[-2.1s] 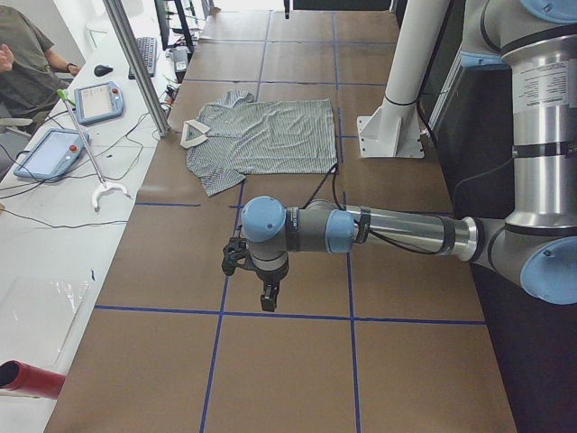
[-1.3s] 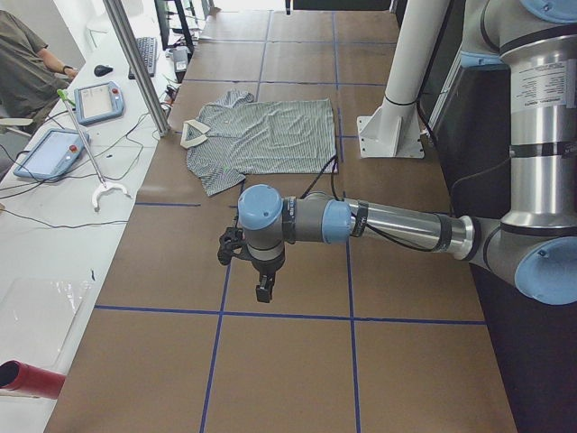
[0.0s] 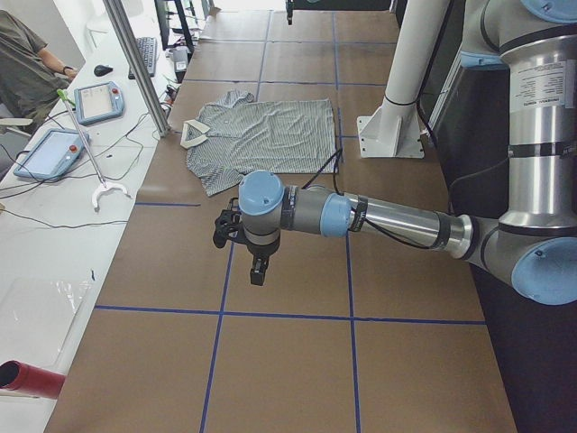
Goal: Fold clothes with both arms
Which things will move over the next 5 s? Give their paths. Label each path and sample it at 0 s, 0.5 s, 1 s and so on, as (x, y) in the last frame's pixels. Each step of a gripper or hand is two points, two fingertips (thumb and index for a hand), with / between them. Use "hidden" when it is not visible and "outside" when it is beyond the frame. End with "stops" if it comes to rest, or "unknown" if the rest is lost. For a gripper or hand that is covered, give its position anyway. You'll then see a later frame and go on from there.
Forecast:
hand on the right: (73, 76)/(78, 73) (73, 76)/(78, 73) (72, 68)/(78, 65) (72, 59)/(77, 57) (71, 51)/(76, 49) outside outside outside outside outside outside
robot's left gripper: (259, 273)/(267, 242) (259, 258)/(269, 227) (260, 257)/(270, 227) (261, 257)/(270, 227) (261, 255)/(271, 224) (262, 255)/(272, 225) (264, 256)/(273, 225) stops
robot's right gripper: (290, 33)/(290, 28) (286, 48)/(289, 44) (282, 61)/(285, 57) (259, 74)/(265, 71) (240, 84)/(247, 81) (233, 90)/(240, 86) (232, 93)/(238, 89) (232, 94)/(236, 91) (233, 93)/(233, 93) (233, 95)/(233, 95) (226, 105)/(226, 105)

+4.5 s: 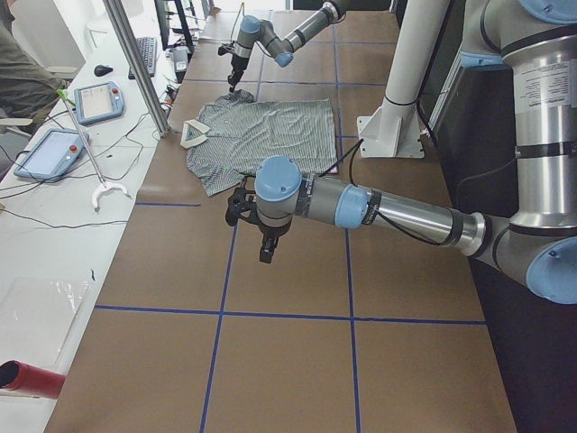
hand on the left: outside outside outside outside outside outside outside outside (36, 96)/(42, 103) (52, 103)/(57, 108) outside
hand on the right: outside outside outside outside outside outside outside outside (55, 77)/(62, 81) (62, 84)/(68, 83) (66, 86)/(71, 85)
robot's left gripper: (268, 256)/(277, 226) (268, 256)/(277, 226) (269, 252)/(278, 221) (253, 220)/(260, 192) (234, 189)/(235, 167) (208, 194)/(208, 175) (203, 198)/(205, 183) (205, 199)/(207, 185) (207, 199)/(209, 187) (209, 199)/(212, 187) (212, 199)/(213, 189)
robot's right gripper: (233, 94)/(233, 94) (227, 105)/(227, 105) (222, 110)/(222, 110) (219, 110)/(225, 105) (225, 100)/(234, 94) (235, 93)/(243, 88) stops

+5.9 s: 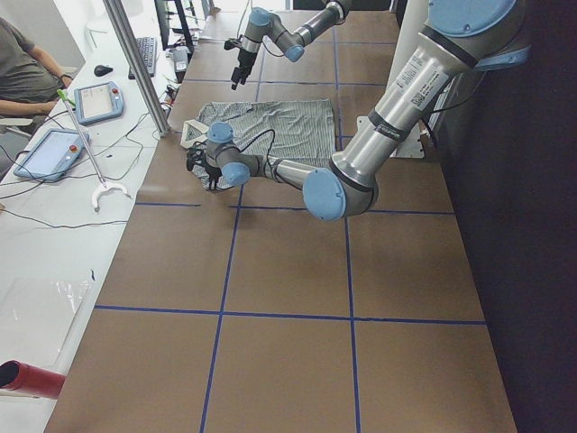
robot's left gripper: (215, 179)/(215, 179) (217, 155)/(217, 155) (214, 152)/(214, 152) (215, 154)/(215, 146) (244, 149)/(245, 132) (263, 150)/(263, 133) (265, 151)/(266, 133) (266, 151)/(267, 133) (267, 152)/(267, 135) (267, 154)/(267, 137) (272, 155)/(272, 138)
robot's right gripper: (235, 92)/(243, 87) (235, 92)/(243, 87) (236, 93)/(244, 88) (237, 94)/(245, 88) (252, 99)/(261, 95) (296, 105)/(305, 100) (318, 102)/(326, 95) (326, 105)/(333, 99) (328, 108)/(334, 102) (330, 105)/(331, 104) (331, 103)/(331, 103)

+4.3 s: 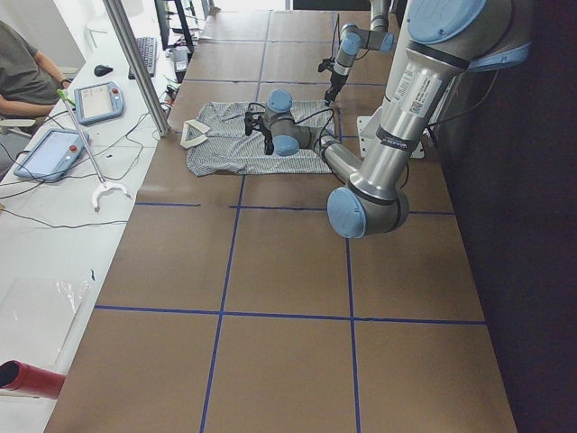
robot's left gripper: (267, 154)/(267, 136) (268, 154)/(268, 137) (291, 159)/(290, 142) (319, 162)/(316, 147) (330, 172)/(326, 159) (334, 176)/(330, 163) (334, 175)/(332, 166) (334, 174)/(332, 169) stops

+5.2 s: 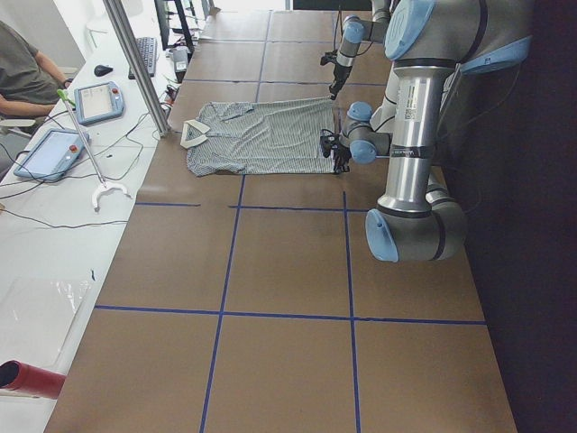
striped polo shirt: (261, 137) (267, 136) (273, 135) (271, 136) (269, 136) (261, 137) (254, 138) (249, 138) stops
robot's left gripper: (337, 175)/(336, 171) (337, 168)/(337, 168) (350, 159)/(350, 159) (359, 149)/(359, 149) (321, 142)/(321, 142) (267, 150)/(267, 150) (234, 161)/(234, 161) (224, 165)/(224, 165) stops
robot's right gripper: (334, 101)/(334, 101) (334, 101)/(334, 101) (344, 94)/(344, 94) (348, 84)/(348, 84) (318, 80)/(318, 80) (277, 84)/(277, 84) (250, 91)/(250, 91) (241, 97)/(242, 96) (239, 99)/(241, 98) (235, 99)/(238, 98) (233, 100)/(236, 98)

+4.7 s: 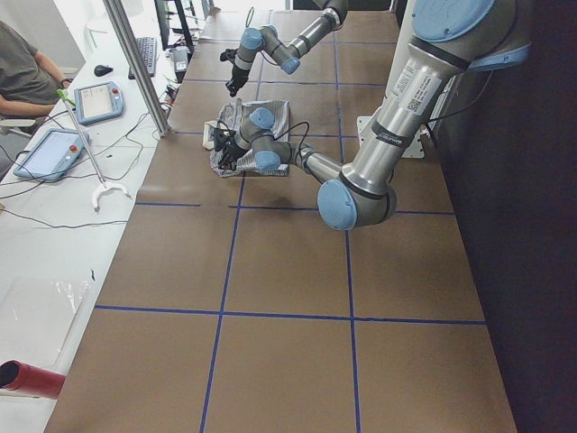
striped polo shirt: (249, 139) (249, 139) (249, 139) (249, 139) (249, 139) (249, 139) (249, 139) (249, 138) (256, 135) (289, 119) (300, 115)
robot's left gripper: (221, 169)/(221, 166) (223, 165)/(223, 160) (237, 158)/(237, 152) (243, 150)/(243, 144) (244, 149)/(244, 143) (244, 148)/(244, 142) (244, 147)/(244, 141) (244, 147)/(244, 141) (245, 144)/(245, 138) (256, 138)/(256, 131) (275, 132)/(274, 124)
robot's right gripper: (234, 99)/(236, 98) (237, 99)/(242, 97) (252, 96)/(258, 93) (267, 101)/(274, 98) (280, 105)/(288, 101) (285, 107)/(292, 103) (288, 106)/(290, 105) (289, 105)/(289, 105) (303, 92)/(303, 92) (343, 83)/(343, 83) (361, 86)/(364, 82)

